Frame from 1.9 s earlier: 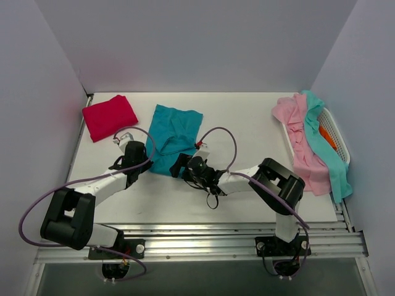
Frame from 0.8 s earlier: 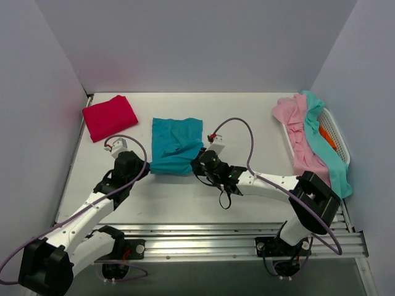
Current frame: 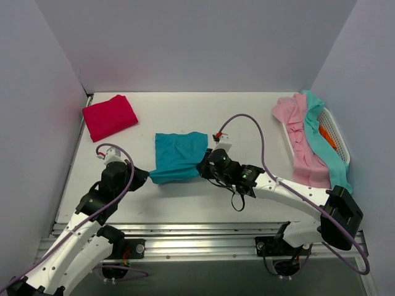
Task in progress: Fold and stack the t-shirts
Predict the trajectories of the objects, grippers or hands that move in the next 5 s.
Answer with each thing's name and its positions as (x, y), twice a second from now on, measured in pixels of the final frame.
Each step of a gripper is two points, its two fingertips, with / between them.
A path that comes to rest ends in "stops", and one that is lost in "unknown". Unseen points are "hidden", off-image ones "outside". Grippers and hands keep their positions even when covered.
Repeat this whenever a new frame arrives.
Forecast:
teal t-shirt: (180, 157) (181, 157) (180, 142) (169, 126) (169, 125) (169, 125) (170, 125) (172, 124) (192, 112) (209, 109) (222, 106)
left gripper: (149, 173)/(149, 176) (154, 157)/(153, 160) (151, 132)/(151, 136) (124, 81)/(139, 97) (134, 92)/(151, 109) (133, 118)/(150, 131) (134, 122)/(151, 135) (136, 125)/(152, 139) (139, 125)/(154, 140) (162, 122)/(173, 139) (166, 122)/(177, 139)
right gripper: (197, 166)/(199, 170) (196, 156)/(198, 160) (193, 129)/(194, 132) (212, 112)/(223, 116) (176, 106)/(190, 111) (174, 114)/(186, 117) (178, 114)/(185, 116) (184, 111)/(186, 114) (210, 104)/(212, 108) (223, 102)/(226, 107) (235, 97)/(240, 105)

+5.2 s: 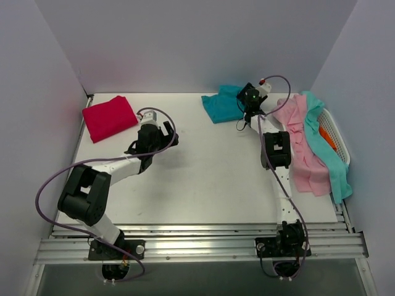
teal t-shirt: (226, 105) (227, 107) (229, 109) (229, 109) (235, 111) (241, 118) (227, 134) (217, 144) (214, 144) (214, 144) (209, 131)
left gripper: (167, 121)/(178, 139) (180, 99)/(190, 117) (194, 79)/(203, 96) (200, 90)/(213, 106) (213, 104)/(221, 115) (224, 124)/(225, 129) (210, 130)/(212, 144) (200, 126)/(203, 146) (194, 112)/(202, 131) (195, 117)/(202, 131) (199, 106)/(202, 113)
right gripper: (238, 96)/(244, 105) (238, 99)/(247, 114) (245, 111)/(254, 130) (255, 138)/(265, 156) (254, 144)/(264, 161) (259, 148)/(270, 166) (261, 152)/(271, 169) (259, 153)/(270, 170) (256, 152)/(267, 169) (252, 150)/(262, 166) (253, 150)/(263, 167)

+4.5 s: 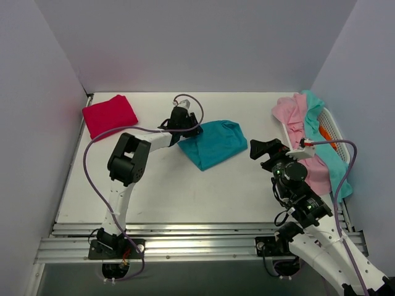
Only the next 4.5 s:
teal t-shirt: (214, 144) (209, 131) (196, 131) (185, 135) (185, 135) (186, 134) (181, 124) (148, 109) (106, 109) (107, 109)
left gripper: (195, 117)/(202, 131) (199, 105)/(202, 112) (176, 102)/(183, 114) (151, 102)/(164, 120) (153, 112)/(168, 128) (166, 132)/(176, 145) (166, 125)/(168, 130) (126, 97)/(133, 105) (77, 99)/(94, 114) (83, 102)/(101, 116)

